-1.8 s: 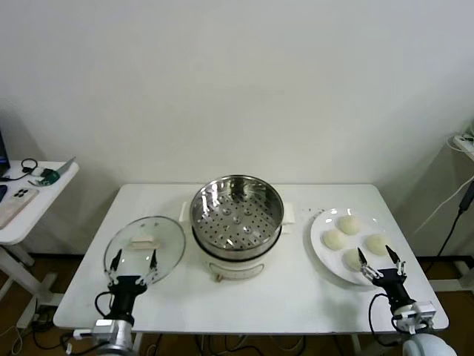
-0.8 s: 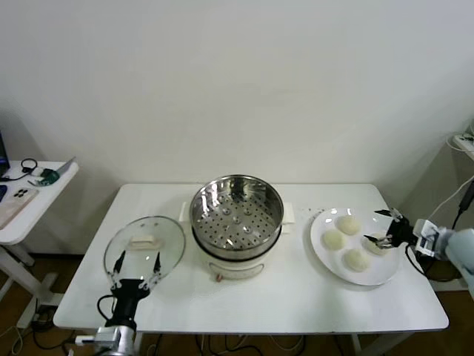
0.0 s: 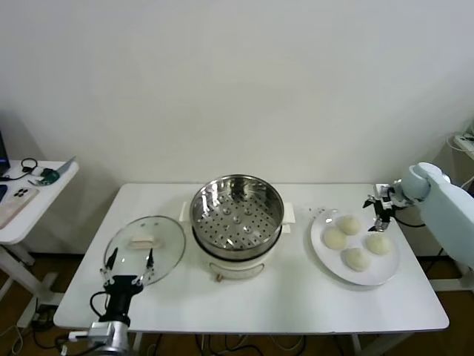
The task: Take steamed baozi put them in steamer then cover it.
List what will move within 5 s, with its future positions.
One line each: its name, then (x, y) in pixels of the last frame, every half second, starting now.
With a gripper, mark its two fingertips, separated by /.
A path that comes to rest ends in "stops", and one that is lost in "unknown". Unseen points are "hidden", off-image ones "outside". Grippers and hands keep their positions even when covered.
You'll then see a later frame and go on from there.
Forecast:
white baozi: (349, 225) (349, 225) (349, 225) (348, 224) (345, 205) (310, 195) (269, 188) (240, 191) (241, 199) stops
robot's right gripper: (361, 210)/(366, 233) (351, 215)/(355, 237) (348, 216)/(353, 238) (348, 215)/(353, 234) (337, 190)/(345, 209) (288, 154)/(303, 172) (238, 171)/(259, 183) (228, 194)/(251, 200) (229, 202)/(252, 208) (234, 195)/(260, 201) (273, 170)/(291, 192)

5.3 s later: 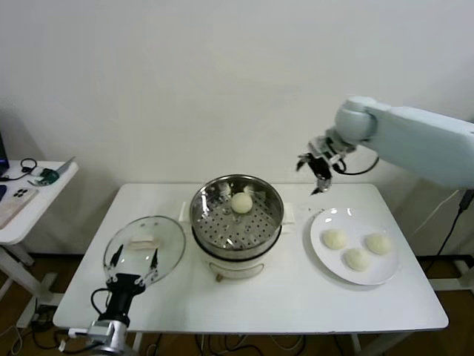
white baozi: (334, 239) (334, 239) (334, 239) (334, 239) (333, 238) (334, 225) (317, 174) (266, 169) (243, 185) (227, 207) (218, 220)
robot's left gripper: (120, 249)/(153, 252) (118, 250)/(152, 253) (115, 251)/(148, 254) (114, 254)/(147, 256) (114, 255)/(147, 257) (116, 256)/(149, 259) (124, 256)/(156, 258) (130, 256)/(163, 259) (129, 255)/(161, 259) (126, 256)/(158, 260) (125, 257)/(157, 260)
robot's right gripper: (313, 183)/(324, 209) (337, 214)/(343, 239) (335, 229)/(339, 253) (334, 230)/(337, 253) (333, 231)/(335, 250) (333, 209)/(333, 228) (308, 160)/(306, 180) (256, 163)/(255, 184) (224, 195)/(225, 216) (219, 211)/(220, 232) (219, 211)/(221, 235)

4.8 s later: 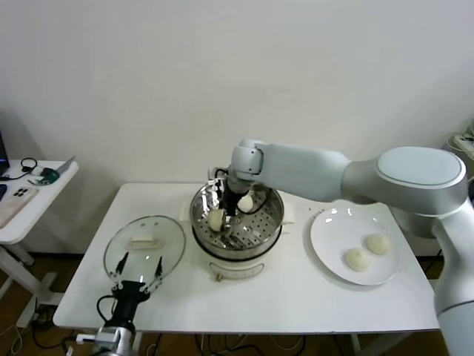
white baozi: (357, 259) (357, 259) (357, 259) (357, 259) (357, 259) (357, 259) (357, 258) (346, 242) (319, 206) (292, 193) (265, 215)
robot's right gripper: (219, 212)/(221, 235) (227, 202)/(230, 227) (292, 188)/(300, 214) (343, 223)/(352, 250) (358, 245)/(365, 271) (355, 248)/(362, 273) (353, 250)/(359, 272) (349, 241)/(356, 262) (317, 191)/(334, 209) (262, 187)/(287, 196) (233, 220)/(259, 221)

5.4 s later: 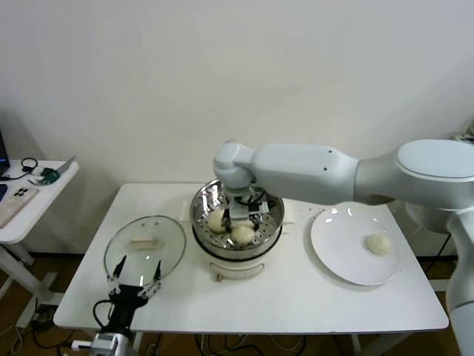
white baozi: (378, 243) (378, 243) (378, 243) (378, 243) (378, 243) (378, 243) (378, 243) (378, 243) (377, 243) (376, 237) (353, 207)
robot's right gripper: (230, 238)/(255, 237) (225, 242)/(254, 239) (234, 217)/(264, 218) (308, 188)/(331, 207) (366, 214)/(380, 239) (384, 226)/(395, 250) (375, 231)/(385, 254) (373, 234)/(383, 257) (371, 236)/(380, 257) (372, 234)/(379, 253) (345, 199)/(348, 217)

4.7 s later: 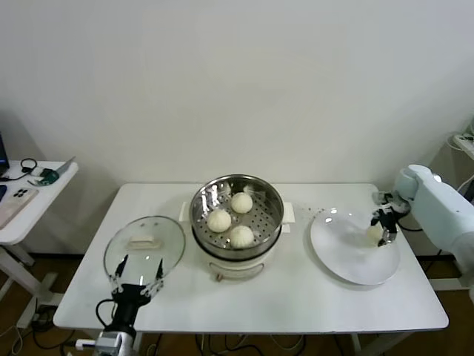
white baozi: (376, 234) (333, 191) (295, 174) (272, 193) (258, 207) (258, 214) stops
robot's left gripper: (125, 259)/(158, 262) (131, 259)/(165, 263) (135, 256)/(169, 261) (135, 255)/(168, 259) (134, 253)/(168, 258) (134, 253)/(167, 258) (133, 252)/(167, 256) (126, 245)/(160, 250) (119, 239)/(154, 246) (107, 234)/(139, 246) (106, 236)/(123, 254)
robot's right gripper: (369, 227)/(376, 246) (327, 179)/(329, 197) (286, 163)/(287, 182) (261, 187)/(263, 206) (256, 207)/(258, 226) (257, 209)/(260, 231) (255, 197)/(258, 220) (258, 164)/(255, 189) (288, 152)/(274, 174) (323, 172)/(301, 186) (350, 212)/(324, 218)

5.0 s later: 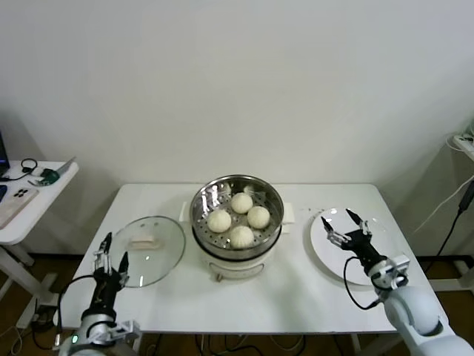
glass lid with cream handle: (144, 251) (144, 251) (144, 251) (144, 251) (145, 251) (134, 247) (119, 242) (114, 222) (145, 208) (196, 205) (226, 207)
robot's left gripper: (106, 236)/(123, 254) (122, 239)/(132, 257) (132, 230)/(140, 248) (134, 222)/(141, 239) (137, 225)/(141, 235) (134, 230)/(135, 231) (114, 221)/(115, 223) (98, 199)/(100, 200) (133, 183)/(134, 185) (189, 177)/(190, 179) (223, 181)/(224, 183)
robot's right gripper: (350, 212)/(324, 218) (365, 229)/(338, 233) (374, 235)/(347, 238) (375, 239)/(347, 242) (373, 239)/(345, 242) (374, 236)/(346, 239) (375, 231)/(347, 235) (372, 228)/(345, 232) (368, 228)/(341, 232) (375, 232)/(347, 235) (385, 235)/(357, 238)

